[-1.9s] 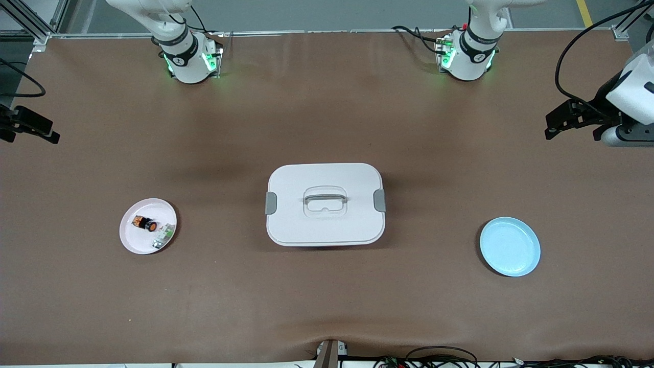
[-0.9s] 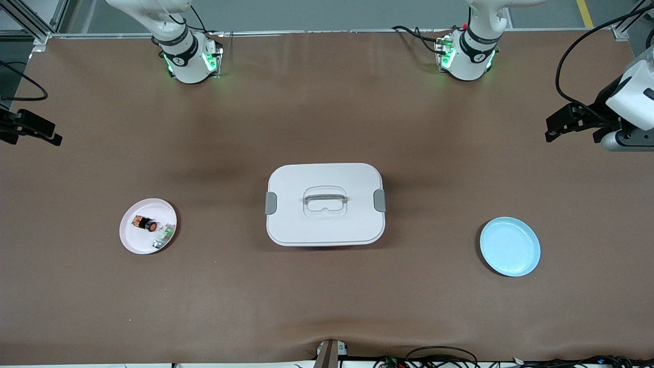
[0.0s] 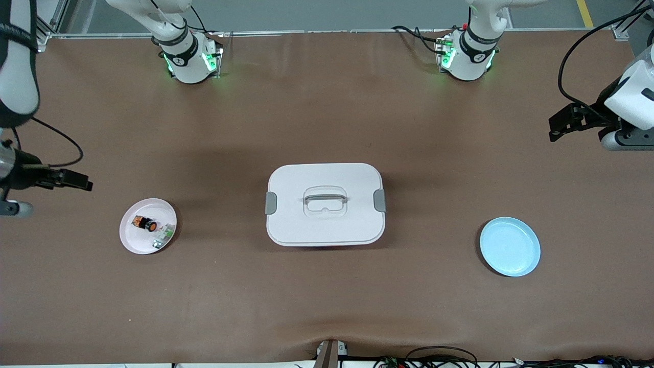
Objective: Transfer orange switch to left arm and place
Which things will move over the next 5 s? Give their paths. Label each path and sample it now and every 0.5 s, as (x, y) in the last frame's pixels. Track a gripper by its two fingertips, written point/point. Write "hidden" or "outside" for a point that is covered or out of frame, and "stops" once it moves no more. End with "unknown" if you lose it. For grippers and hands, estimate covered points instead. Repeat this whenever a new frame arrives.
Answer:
orange and black switch: (144, 223) (144, 223) (144, 223) (144, 223) (144, 223) (144, 223) (144, 223) (144, 223) (143, 221) (135, 215) (138, 206)
robot's right gripper: (54, 185)/(89, 187) (81, 205)/(110, 211) (101, 211)/(126, 221) (110, 216)/(135, 226) (118, 219)/(141, 230) (127, 219)/(149, 229) (131, 216)/(154, 226) (135, 218)/(152, 225) (135, 217)/(153, 223) (123, 209)/(141, 214) (130, 201)/(145, 208)

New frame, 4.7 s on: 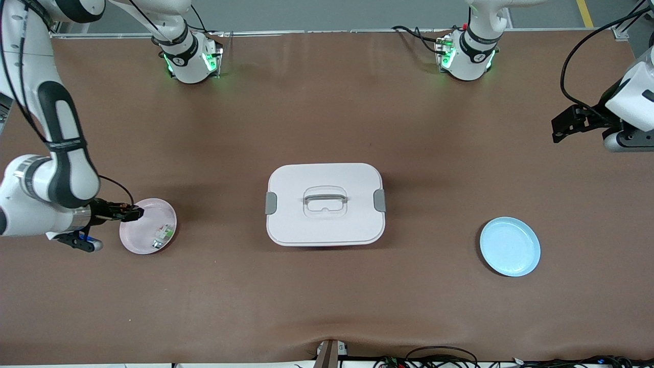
orange and black switch: (132, 213) (141, 203) (171, 193) (212, 190) (267, 194) (289, 197) (306, 191) (318, 184) stops
robot's left gripper: (556, 139)/(602, 138) (554, 140)/(599, 140) (541, 140)/(584, 140) (474, 140)/(514, 137) (408, 130)/(446, 132) (360, 136)/(396, 142) (339, 145)/(372, 155) (332, 169)/(362, 174) (327, 169)/(356, 174) (319, 176)/(346, 182) (309, 181)/(334, 187)
robot's right gripper: (123, 206)/(140, 211) (139, 197)/(151, 205) (172, 186)/(182, 200) (212, 180)/(221, 200) (269, 183)/(274, 208) (293, 186)/(294, 213) (313, 180)/(313, 207) (324, 171)/(325, 199) stops

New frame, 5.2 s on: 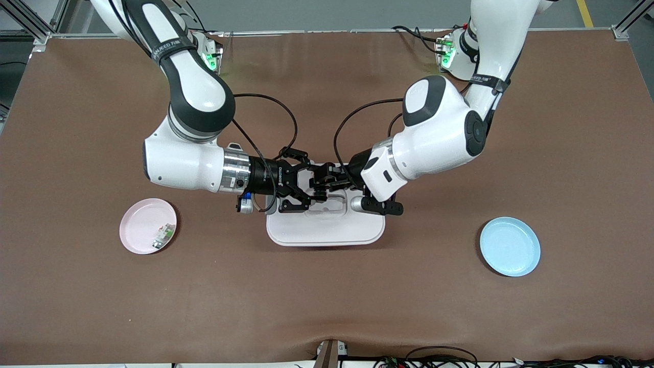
orange and black switch: (321, 182) (321, 182) (334, 188) (347, 193) (366, 199) (423, 201) (476, 203) (499, 211) (521, 218) (524, 228) (518, 238)
robot's left gripper: (310, 183)/(329, 187) (312, 184)/(322, 186) (312, 184)/(322, 186) (316, 187)/(326, 189) (361, 204)/(372, 205) (438, 204)/(448, 205) (471, 205)/(481, 207) (500, 211)/(510, 214) (517, 219)/(526, 224) (524, 225)/(532, 233) (520, 237)/(525, 246)
robot's right gripper: (325, 171)/(326, 198) (325, 171)/(326, 198) (325, 171)/(326, 198) (322, 167)/(323, 203) (310, 163)/(312, 201) (238, 141)/(252, 170) (204, 139)/(228, 151) (159, 145)/(187, 150) (110, 136)/(140, 138) (60, 117)/(95, 120) (26, 115)/(64, 120)

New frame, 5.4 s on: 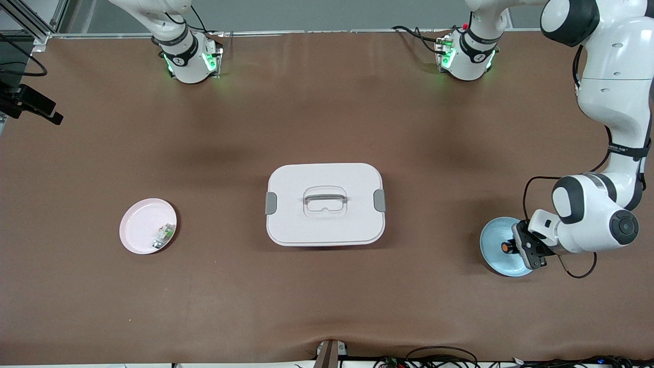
robot's left gripper: (511, 242)/(515, 251) (508, 242)/(513, 257) (503, 234)/(515, 262) (497, 221)/(517, 247) (497, 211)/(525, 228) (502, 199)/(537, 203) (537, 194)/(577, 194) (550, 180)/(593, 177) (558, 161)/(603, 158) (548, 136)/(592, 133) (542, 118)/(585, 115)
robot's right gripper: (21, 115)/(60, 121) (29, 119)/(68, 124) (30, 124)/(68, 128) (30, 124)/(68, 129) (25, 125)/(63, 129) (17, 127)/(56, 132) stops

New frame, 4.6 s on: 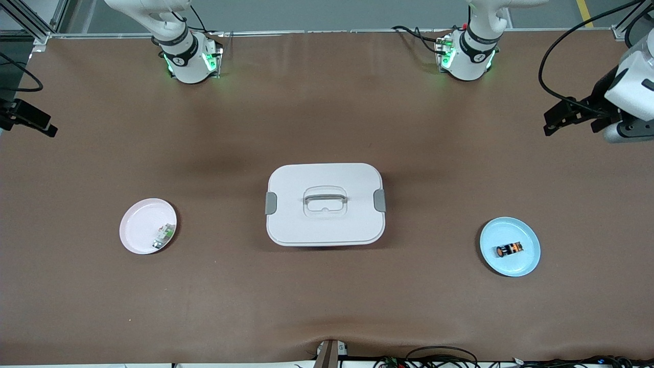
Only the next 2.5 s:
robot's left gripper: (547, 132)/(590, 129) (542, 117)/(586, 114) (547, 104)/(591, 100) stops

